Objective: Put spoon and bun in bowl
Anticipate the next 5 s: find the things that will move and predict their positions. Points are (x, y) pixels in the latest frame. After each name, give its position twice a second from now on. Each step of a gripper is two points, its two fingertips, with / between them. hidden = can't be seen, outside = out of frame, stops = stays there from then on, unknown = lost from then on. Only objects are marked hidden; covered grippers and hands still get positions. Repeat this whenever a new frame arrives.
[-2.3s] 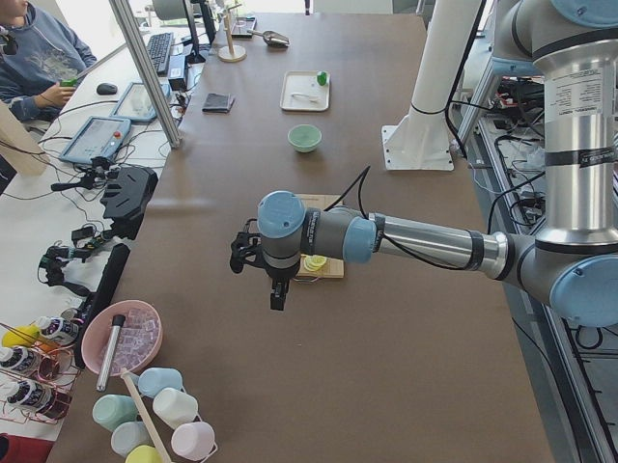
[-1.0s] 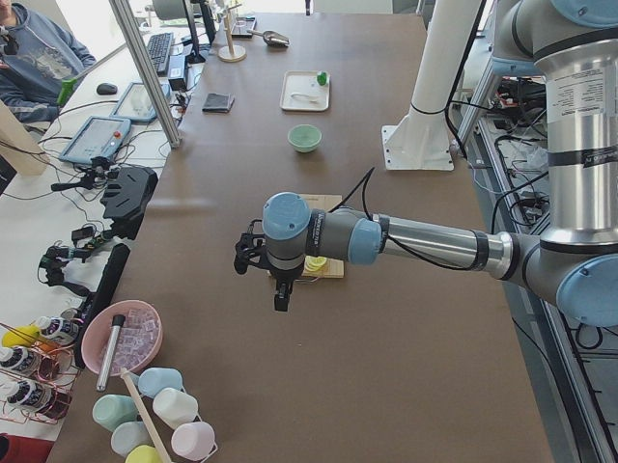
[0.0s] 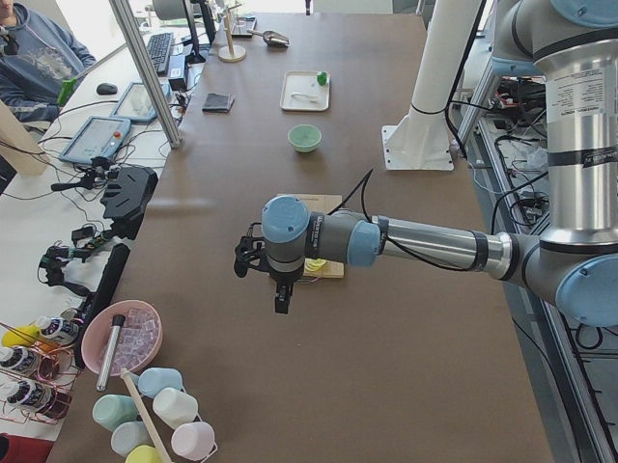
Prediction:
white spoon: (305, 97) (305, 97) (305, 97) (305, 97) (305, 97) (305, 97) (305, 97) (304, 98) (303, 100) (301, 101) (301, 115)
robot's left gripper: (284, 307)/(290, 274) (283, 303)/(289, 270) (281, 293)/(289, 260) (278, 285)/(286, 253) (274, 288)/(283, 256) (273, 290)/(282, 258) (273, 290)/(281, 258) (273, 290)/(281, 258) (273, 290)/(281, 257) (273, 277)/(279, 245) (279, 258)/(282, 228)
robot's right gripper: (308, 18)/(308, 11) (308, 18)/(308, 11) (308, 20)/(307, 15) (302, 40)/(304, 35) (300, 74)/(304, 68) (302, 94)/(307, 87) (302, 99)/(306, 93) (302, 100)/(305, 96) (302, 99)/(304, 98) (295, 104)/(296, 103) (294, 118)/(296, 117)

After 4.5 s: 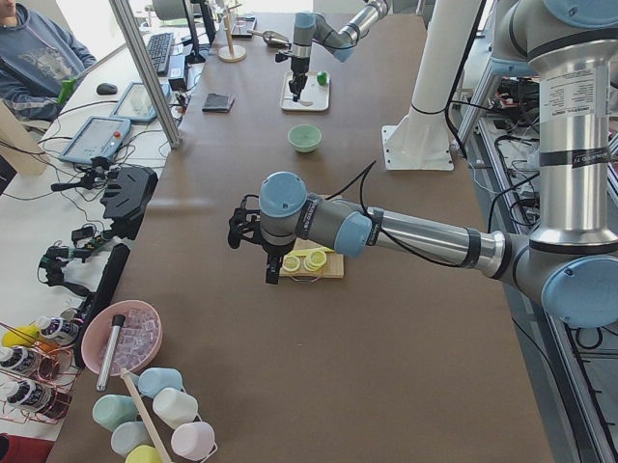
white spoon: (301, 101) (301, 115) (300, 128) (300, 134) (299, 133) hidden hidden hidden hidden hidden (298, 132)
white bun: hidden hidden hidden hidden (292, 214) (290, 198) (287, 173) hidden hidden hidden (305, 142)
robot's left gripper: (273, 277)/(279, 245) (279, 258)/(282, 228) (282, 253)/(284, 224) (288, 231)/(289, 207) (294, 220)/(296, 201) (292, 215)/(294, 206) (287, 182)/(288, 179) (297, 132)/(297, 130) (305, 132)/(305, 122) (291, 162)/(294, 140) (269, 232)/(280, 208)
robot's right gripper: (295, 104)/(296, 103) (294, 118)/(296, 117) (294, 125)/(301, 121) (288, 111)/(300, 106) (290, 98)/(300, 93) (292, 95)/(302, 90) (293, 83)/(302, 77) (294, 72)/(302, 66) (295, 66)/(303, 60) (297, 48)/(304, 43) (301, 24)/(305, 18)

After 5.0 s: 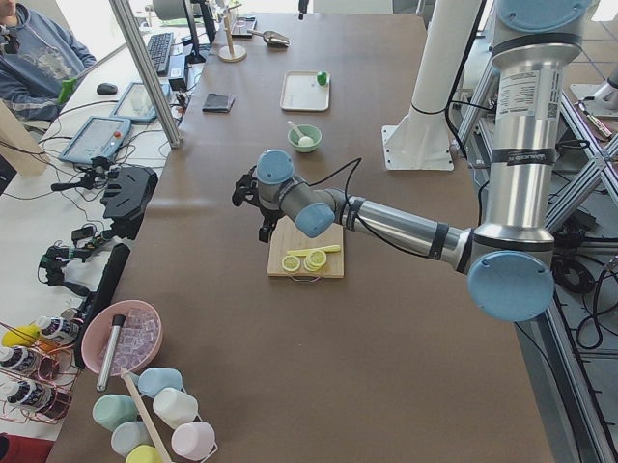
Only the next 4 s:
robot's left gripper: (268, 239)/(279, 214) (259, 299)/(275, 270) (260, 307)/(276, 277) (261, 308)/(277, 278) (263, 304)/(276, 273) (269, 297)/(281, 266) (279, 293)/(289, 261) (271, 303)/(282, 272) (268, 308)/(279, 276)
robot's right gripper: (301, 22)/(305, 16) (305, 6)/(306, 0) (306, 4)/outside (306, 4)/outside (307, 6)/outside stops

